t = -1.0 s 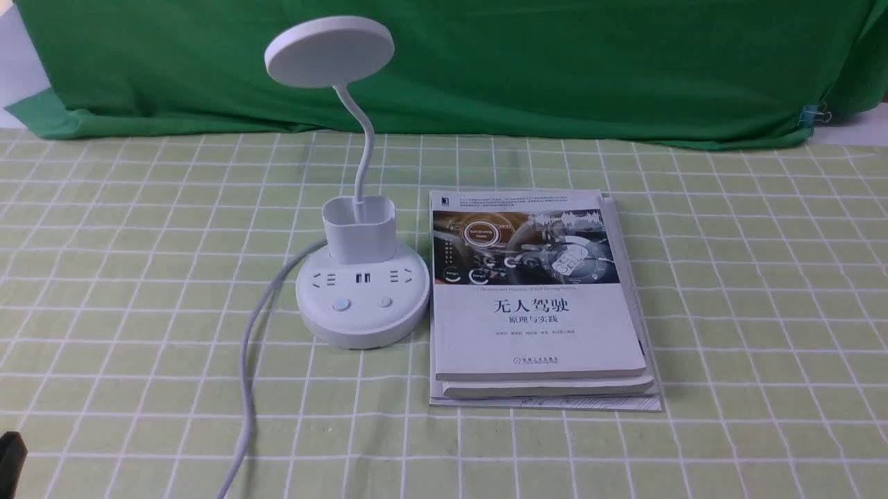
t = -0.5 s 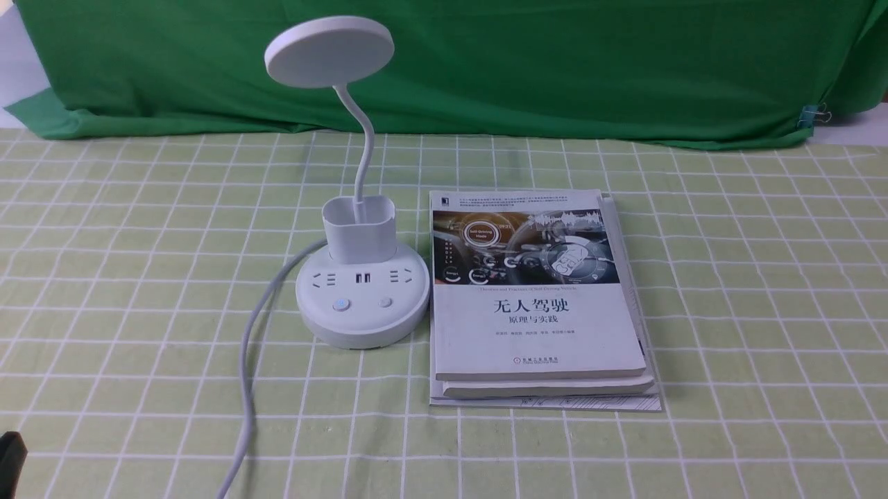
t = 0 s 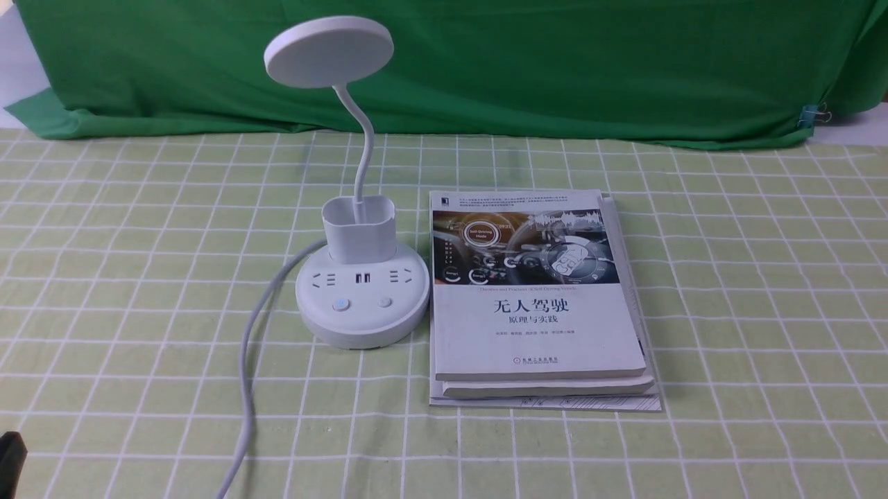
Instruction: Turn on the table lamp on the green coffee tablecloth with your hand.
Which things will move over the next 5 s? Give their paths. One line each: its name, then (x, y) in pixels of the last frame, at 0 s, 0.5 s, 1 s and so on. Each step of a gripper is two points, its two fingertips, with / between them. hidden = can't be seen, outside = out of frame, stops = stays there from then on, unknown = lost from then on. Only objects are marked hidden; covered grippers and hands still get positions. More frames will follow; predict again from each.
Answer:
robot's left gripper: outside/(11, 448) outside/(9, 445) outside outside (55, 267)/(88, 264) (292, 290)/(295, 291) (314, 289)/(317, 290) (354, 299)/(356, 299) (385, 293)/(388, 293) stops

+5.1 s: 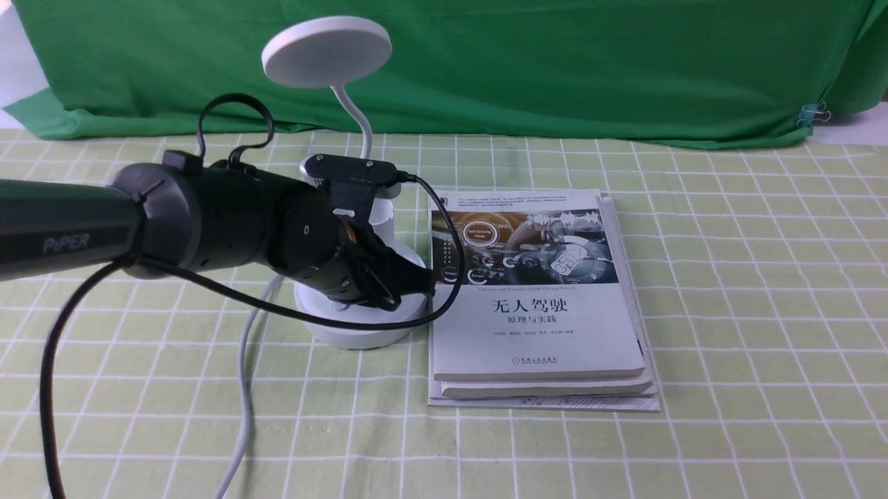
robot's left gripper: (388, 290)/(390, 291) (398, 288)/(400, 288) (385, 283)/(388, 284) (386, 294)/(389, 295) (388, 300)/(390, 301) (384, 260)/(387, 261) (295, 336)/(298, 337) (164, 354)/(167, 356) (104, 349)/(108, 350) (80, 316)/(84, 318) (15, 439)/(19, 439)

